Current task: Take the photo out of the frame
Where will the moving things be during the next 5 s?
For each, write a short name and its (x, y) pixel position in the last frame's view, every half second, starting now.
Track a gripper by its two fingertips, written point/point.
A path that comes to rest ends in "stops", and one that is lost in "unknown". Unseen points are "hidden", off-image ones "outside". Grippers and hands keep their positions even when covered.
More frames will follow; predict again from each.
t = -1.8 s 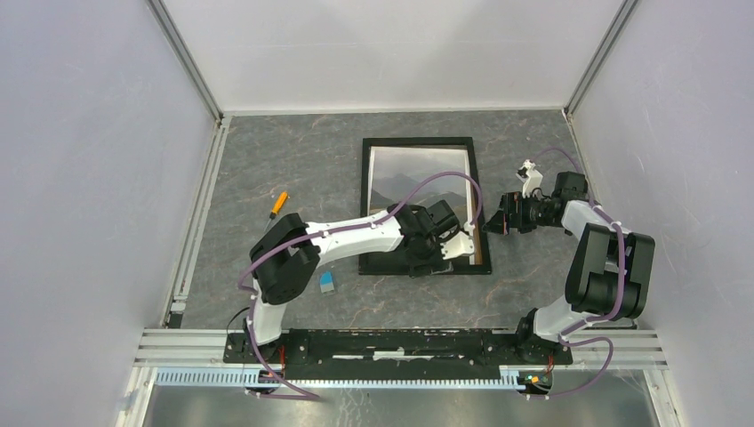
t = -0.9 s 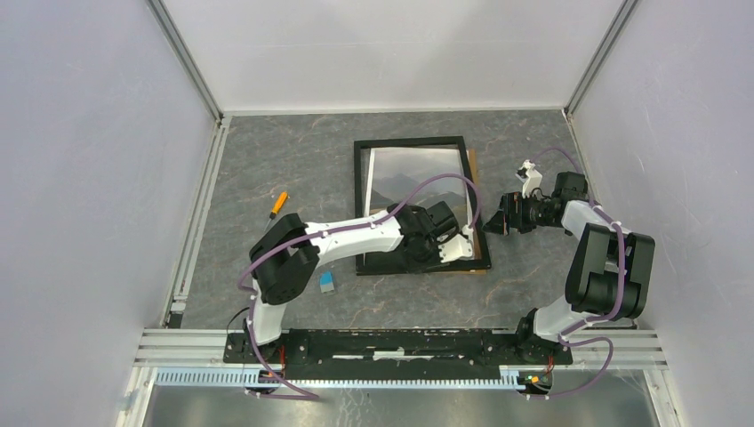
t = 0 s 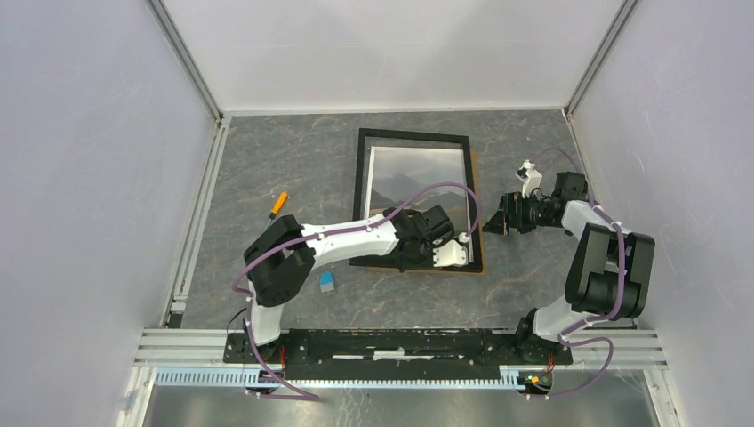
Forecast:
robot's left gripper: (409, 260)/(409, 267) (405, 260)/(406, 267) (402, 258)/(402, 265) (401, 248)/(401, 270) (444, 231)/(449, 258) (457, 233)/(476, 259) (456, 229)/(481, 250) (449, 232)/(475, 250) (444, 233)/(470, 251) (432, 230)/(457, 248) (427, 228)/(453, 243)
robot's right gripper: (484, 227)/(502, 222) (483, 227)/(502, 223) (482, 227)/(500, 223) (466, 236)/(477, 233) stops

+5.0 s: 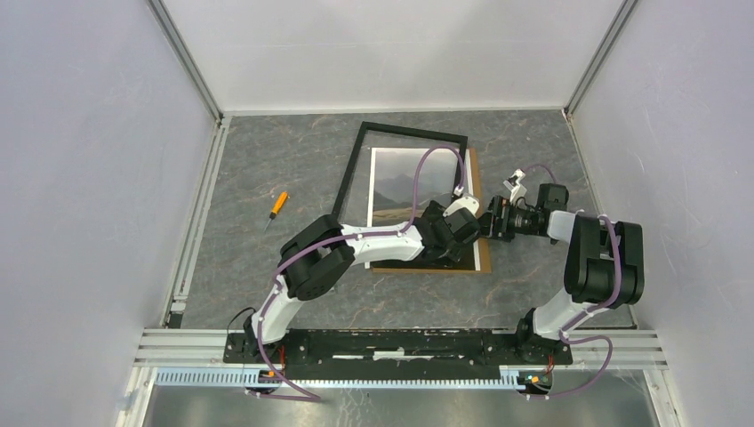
robot's left gripper: (427, 228)/(453, 243) (427, 228)/(453, 244) (428, 227)/(454, 242) (437, 232)/(457, 256) (465, 244)/(473, 275) (468, 250)/(474, 275) (471, 266)/(471, 275) (460, 271)/(460, 291) (463, 251)/(468, 277) (401, 232)/(413, 255) (350, 225)/(356, 249)
robot's right gripper: (466, 230)/(479, 234) (471, 229)/(491, 232) (470, 226)/(486, 228) (485, 232)/(499, 233) (485, 232)/(495, 233) (484, 235)/(489, 235) (485, 235)/(488, 236) (485, 236)/(487, 236) (484, 236)/(486, 237) (485, 235)/(494, 234) (478, 236)/(486, 234)

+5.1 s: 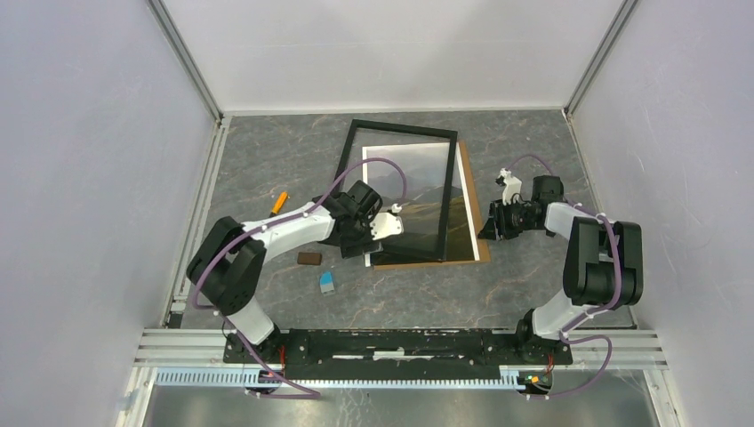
black picture frame: (395, 188) (399, 177) stops
robot's left gripper: (350, 228)/(354, 252) (361, 229)/(363, 239) (360, 209)/(374, 229) (344, 255)/(362, 252) (359, 245)/(371, 241) (366, 247)/(373, 242) (372, 243)/(378, 238) (370, 250)/(375, 246) (373, 248)/(373, 248) (375, 249)/(375, 249) (372, 252)/(378, 243)
robot's right gripper: (478, 235)/(485, 233) (478, 233)/(484, 231) (478, 232)/(483, 230) (477, 233)/(483, 231) (478, 232)/(482, 231) (477, 231)/(480, 230) (474, 232)/(480, 230) (472, 229)/(482, 219) (444, 237)/(450, 216) (429, 267)/(429, 246) (433, 249)/(433, 249)

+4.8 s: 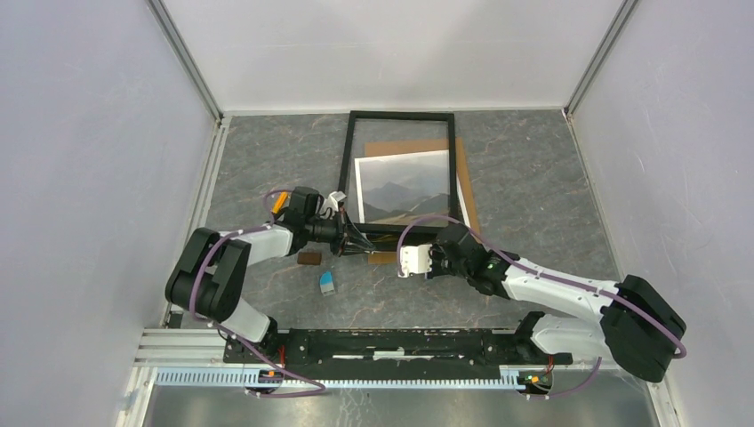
mountain landscape photo: (408, 203) (403, 210) (401, 223) (436, 170) (433, 127) (418, 96) (407, 125) (396, 166) stops
robot's left gripper: (375, 249)/(375, 249) (358, 227)/(369, 212) (333, 208)/(346, 195) (322, 205)/(337, 191) (308, 196)/(325, 180) (307, 195)/(325, 179) (305, 196)/(323, 180) (302, 199)/(321, 184) (304, 190)/(325, 179) (328, 179)/(351, 175) (333, 184)/(356, 180)
robot's right gripper: (433, 250)/(433, 250) (431, 235)/(431, 235) (439, 214)/(439, 214) (473, 146)/(473, 146) (450, 93)/(450, 93) (437, 36)/(437, 36) (413, 167)/(413, 167) (405, 196)/(405, 195) (399, 215)/(404, 183) (472, 185)/(494, 174) (469, 194)/(487, 192)

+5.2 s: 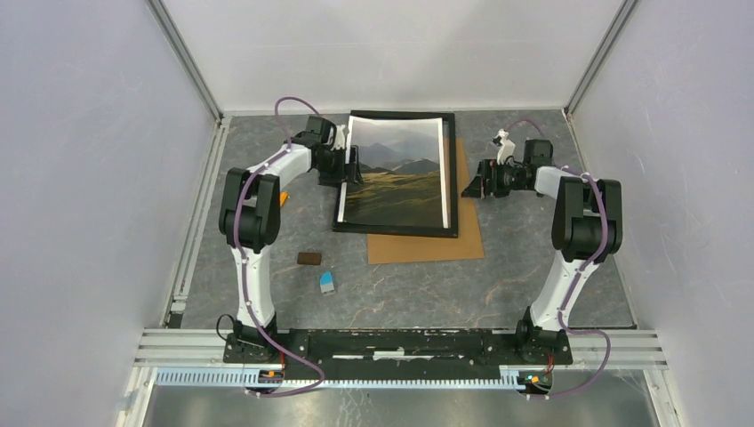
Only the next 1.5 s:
black picture frame: (398, 173) (405, 178) (406, 186) (408, 188)
mountain landscape photo: (395, 171) (401, 177) (401, 185) (403, 186)
robot's left gripper: (342, 186)/(363, 184) (348, 195)/(364, 197) (349, 205)/(364, 208) (335, 203)/(360, 207)
robot's right gripper: (462, 194)/(478, 192) (455, 208)/(465, 204) (455, 222)/(468, 215) (470, 229)/(489, 219)

